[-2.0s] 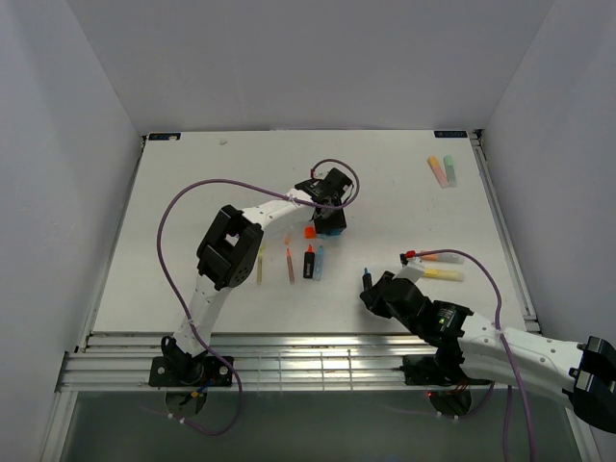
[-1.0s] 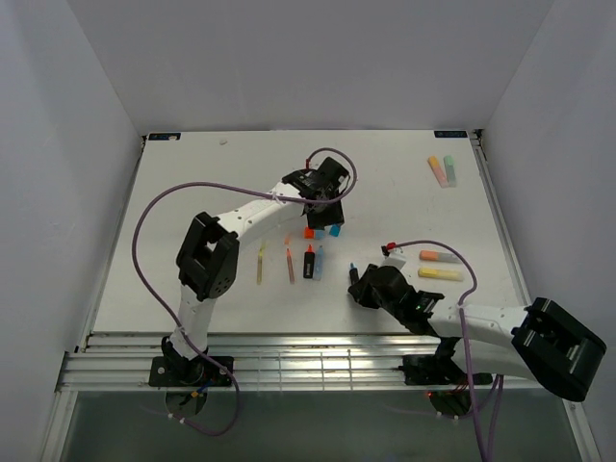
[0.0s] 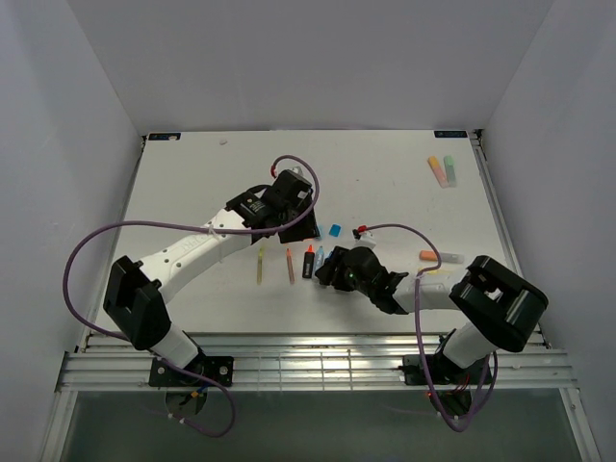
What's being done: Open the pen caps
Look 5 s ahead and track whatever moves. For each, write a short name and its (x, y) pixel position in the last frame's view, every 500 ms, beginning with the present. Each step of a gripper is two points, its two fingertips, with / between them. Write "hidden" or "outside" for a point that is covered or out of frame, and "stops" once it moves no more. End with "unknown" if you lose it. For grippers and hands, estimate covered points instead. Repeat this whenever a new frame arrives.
grey highlighter with orange tip: (447, 257) (447, 257) hidden (447, 257) (447, 257) (447, 257) (447, 255) (440, 244) (402, 226) (352, 240) (341, 246)
salmon orange cap: (428, 255) (428, 255) (428, 255) (428, 255) (428, 255) (428, 255) (429, 256) (424, 252) (392, 242) (348, 261) (337, 267)
robot's left gripper: (304, 237)/(318, 234) (305, 241)/(320, 239) (307, 246)/(322, 243) (313, 249)/(327, 247) (316, 247)/(329, 245) (316, 247)/(329, 246) (316, 248)/(330, 246) (316, 248)/(330, 246) (321, 254)/(333, 253) (331, 265)/(341, 265) (335, 268)/(344, 267)
robot's right gripper: (316, 272)/(329, 275) (349, 251)/(364, 257) (433, 250)/(445, 262) (449, 241)/(460, 254) (447, 246)/(457, 259) (444, 247)/(452, 260) (441, 251)/(449, 263) (441, 249)/(444, 255) (397, 220)/(402, 224) (344, 243)/(348, 244) (336, 246)/(340, 247)

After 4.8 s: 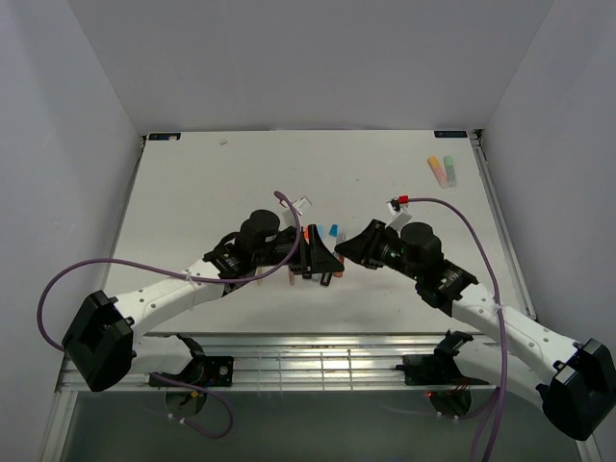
grey highlighter with orange tip: (341, 246) (341, 245) (340, 243) (338, 243) (336, 244) (334, 243) (365, 203) (372, 222) (375, 249) (379, 276) (378, 281)
salmon orange cap: (338, 268) (337, 267) (335, 265) (334, 264) (333, 265) (333, 264) (322, 284) (329, 273) (339, 257) (348, 242) (346, 237)
robot's left gripper: (334, 269)/(344, 268) (332, 270)/(342, 269) (332, 274)/(342, 272) (336, 274)/(341, 273) (336, 275)/(340, 274) (336, 273)/(340, 272) (323, 296)/(327, 296) (346, 249)/(351, 249) (346, 248)/(351, 249) (347, 241)/(352, 242) (342, 236)/(349, 237)
robot's right gripper: (336, 246)/(340, 248) (336, 245)/(341, 246) (334, 246)/(338, 247) (333, 247)/(338, 248) (326, 250)/(335, 252) (327, 245)/(332, 246) (359, 199)/(364, 201) (372, 251)/(378, 253) (378, 281)/(383, 283) (373, 280)/(378, 282) (371, 283)/(376, 284)

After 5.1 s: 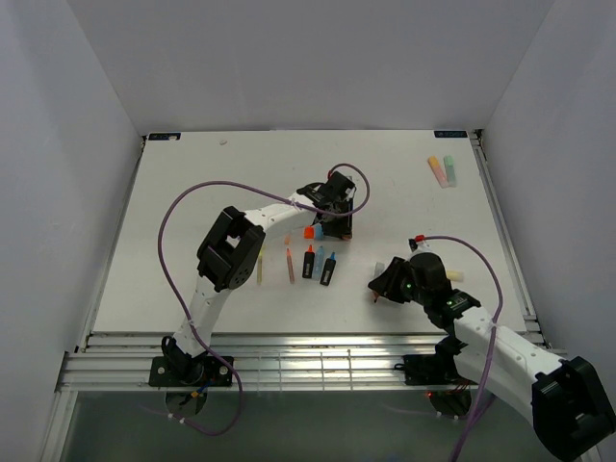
grey highlighter with orange tip: (377, 282) (373, 282) (353, 272) (345, 272) stops
yellow highlighter body: (446, 275) (446, 275) hidden hidden hidden (446, 275) (446, 275) (446, 274) (446, 273) (442, 270) (390, 250)
yellow cap: hidden hidden hidden hidden (426, 273) (426, 273) (426, 273) (427, 275) (428, 276) (425, 277) (381, 267)
robot's left gripper: (341, 236)/(349, 236) (336, 234)/(349, 234) (339, 207)/(353, 206) (305, 224)/(320, 223) (300, 232)/(315, 231) (306, 243)/(320, 243) (306, 244)/(321, 243) (304, 241)/(318, 241) (302, 240)/(317, 240) (301, 241)/(315, 239) (310, 258)/(319, 258)
robot's right gripper: (370, 284)/(375, 285) (365, 284)/(370, 285) (347, 274)/(352, 275) (334, 272)/(345, 275) (357, 249)/(378, 258) (431, 249)/(451, 273) (442, 259)/(459, 284) (440, 258)/(457, 284) (441, 266)/(454, 286) (441, 269)/(444, 274) (389, 236)/(394, 240)

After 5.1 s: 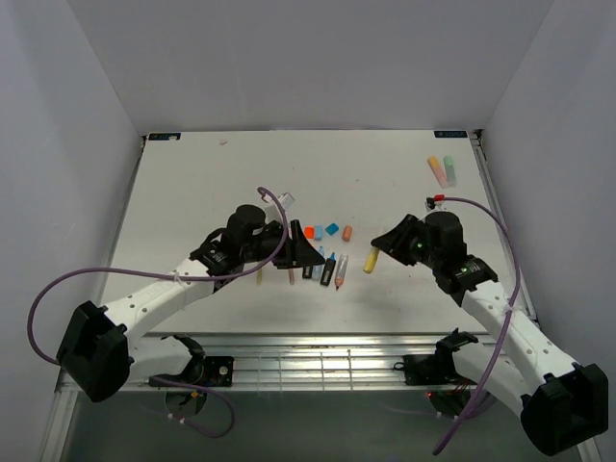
yellow highlighter body: (376, 245) (353, 251) (351, 249) (359, 238) (378, 220) (372, 264) (363, 278) (355, 279) stops
yellow cap: (370, 265) (348, 271) hidden hidden hidden hidden hidden (359, 237) (361, 239) stops
robot's left gripper: (316, 261)/(325, 261) (339, 270)/(352, 272) (350, 271)/(354, 271) (348, 268)/(352, 269) (318, 301)/(322, 302) (340, 239)/(345, 238) (355, 237)/(359, 237) (360, 238)/(365, 238) (363, 238)/(368, 237) (361, 238)/(369, 237) (358, 237)/(369, 235)
robot's right gripper: (375, 241)/(379, 244) (350, 247)/(354, 249) (348, 245)/(352, 247) (348, 239)/(352, 242) (376, 206)/(380, 209) (369, 264)/(374, 266) (359, 273)/(364, 275) (351, 272)/(359, 275) (360, 261)/(377, 266) (375, 246)/(394, 251) (378, 250)/(398, 255)

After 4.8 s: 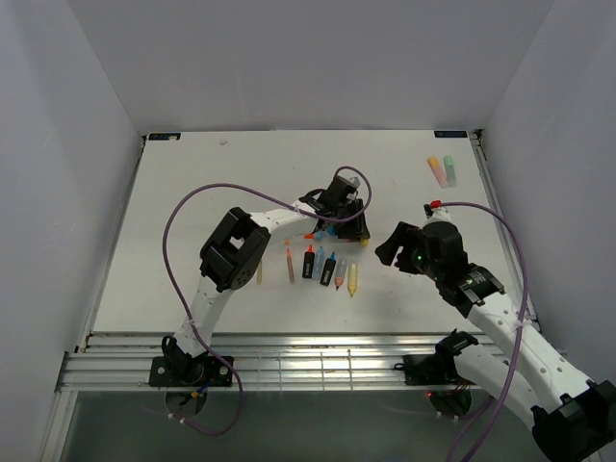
pink highlighter body: (439, 175) (439, 175) (439, 175) (439, 175) (439, 175) (439, 175) (439, 175) (416, 200) (386, 232) (356, 264) (349, 266)
light amber cap: (433, 163) (433, 163) hidden (433, 163) (433, 163) hidden hidden hidden hidden (342, 245) (337, 244)
robot's left gripper: (359, 237)/(368, 236) (358, 233)/(371, 232) (354, 195)/(368, 194) (331, 236)/(344, 236) (321, 231)/(331, 234) (319, 244)/(330, 247) (320, 247)/(331, 249) (321, 248)/(331, 250) (316, 246)/(328, 245) (323, 242)/(330, 243) (328, 247)/(334, 248)
robot's right gripper: (377, 249)/(397, 254) (382, 246)/(405, 252) (404, 190)/(433, 195) (433, 126)/(459, 124) (432, 149)/(451, 145) (426, 167)/(439, 164) (427, 171)/(440, 167) (433, 175)/(435, 174) (412, 158)/(415, 158) (350, 254)/(351, 254) (333, 263)/(333, 263)

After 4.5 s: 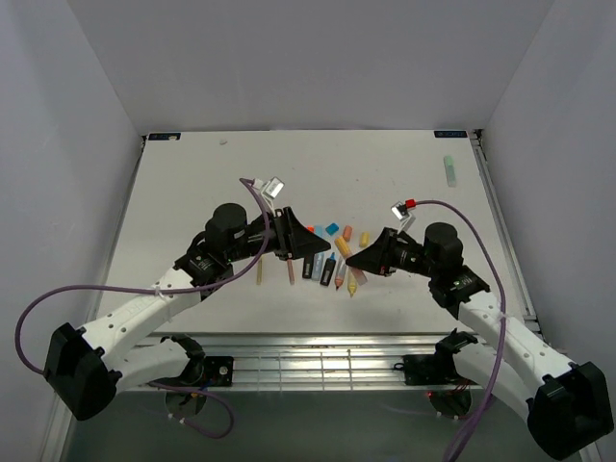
pink highlighter body: (354, 266) (349, 266) (343, 266) (339, 267) (333, 265) (334, 260) (339, 284) (358, 286) (378, 287) (389, 297) (386, 297)
light amber cap: (342, 245) (337, 244) (333, 243) (329, 242) (331, 241) (335, 237) (326, 220) (340, 213) (363, 218) (379, 235) (373, 238)
robot's left gripper: (323, 244)/(330, 244) (328, 246)/(333, 248) (322, 244)/(329, 245) (332, 243)/(338, 243) (336, 241)/(339, 241) (339, 232)/(344, 231) (343, 238)/(347, 236) (326, 189)/(329, 187) (375, 218)/(380, 217) (379, 238)/(385, 238) (372, 236)/(378, 236)
robot's right gripper: (347, 258)/(349, 258) (333, 263)/(333, 263) (335, 261)/(336, 261) (332, 259)/(332, 259) (328, 259)/(329, 259) (329, 254)/(330, 254) (338, 263)/(340, 263) (339, 288)/(340, 288) (380, 282)/(383, 283) (387, 294)/(390, 295) (388, 296)/(390, 297)

